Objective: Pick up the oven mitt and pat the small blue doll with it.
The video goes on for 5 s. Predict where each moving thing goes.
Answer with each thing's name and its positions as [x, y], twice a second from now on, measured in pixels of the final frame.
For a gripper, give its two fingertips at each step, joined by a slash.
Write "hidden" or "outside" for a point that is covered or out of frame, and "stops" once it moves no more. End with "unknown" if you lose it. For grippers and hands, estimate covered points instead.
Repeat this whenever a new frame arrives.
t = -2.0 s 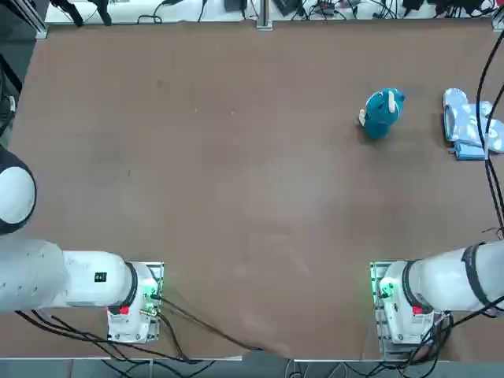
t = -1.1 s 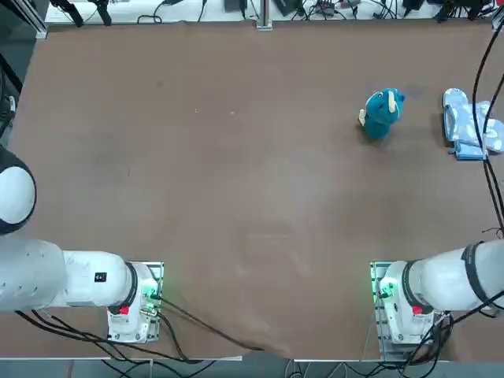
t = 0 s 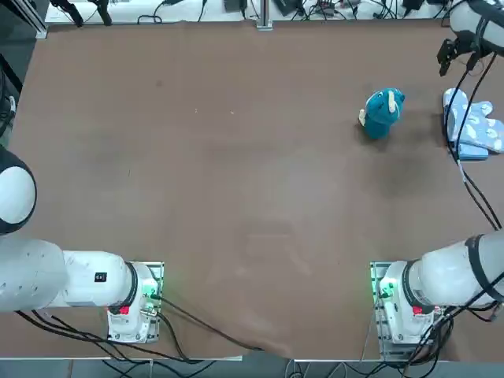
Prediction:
light blue patterned oven mitt: [474, 128] [474, 128] [474, 128] [474, 128] [474, 128] [474, 128] [474, 128] [475, 128] [475, 126] [468, 112] [460, 98]
right gripper: [442, 76]/[469, 70] [440, 92]/[466, 86] [436, 99]/[462, 94] [439, 109]/[465, 105] [443, 120]/[468, 116] [447, 127]/[467, 123] [450, 131]/[465, 128] [453, 131]/[458, 129] [454, 124]/[459, 123] [456, 104]/[461, 103] [459, 83]/[464, 83]

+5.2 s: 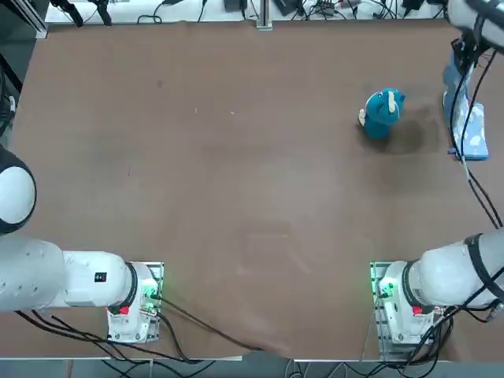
light blue patterned oven mitt: [457, 91] [431, 83] [418, 81] [414, 69] [426, 70] [415, 90] [409, 90] [418, 77] [417, 77] [416, 78] [431, 78]
right gripper: [460, 73]/[465, 72] [442, 69]/[447, 68] [424, 67]/[428, 67] [419, 55]/[423, 55] [430, 57]/[434, 56] [421, 72]/[425, 71] [413, 71]/[418, 71] [427, 57]/[432, 57] [423, 58]/[428, 58] [420, 59]/[425, 59] [435, 59]/[440, 59]

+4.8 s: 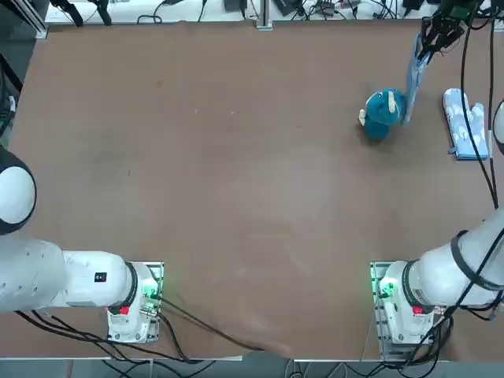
light blue patterned oven mitt: [415, 78] [448, 77] [480, 78] [502, 88] [502, 109] [502, 116] [500, 124] [489, 128] [481, 128] [476, 128] [476, 128]
right gripper: [418, 60]/[423, 60] [451, 58]/[456, 58] [476, 57]/[481, 57] outside outside outside [487, 120]/[491, 118] [474, 123]/[479, 121] [462, 124]/[469, 122] [452, 124]/[476, 117] [446, 92]/[472, 83]

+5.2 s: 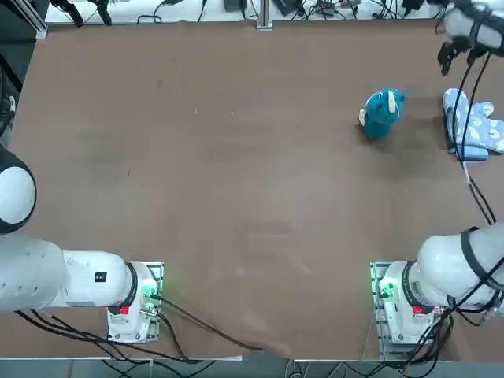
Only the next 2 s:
right gripper: [443, 76]/[470, 65] [443, 43]/[474, 37] [443, 11]/[477, 9] [444, 10]/[477, 9] [442, 24]/[472, 23]

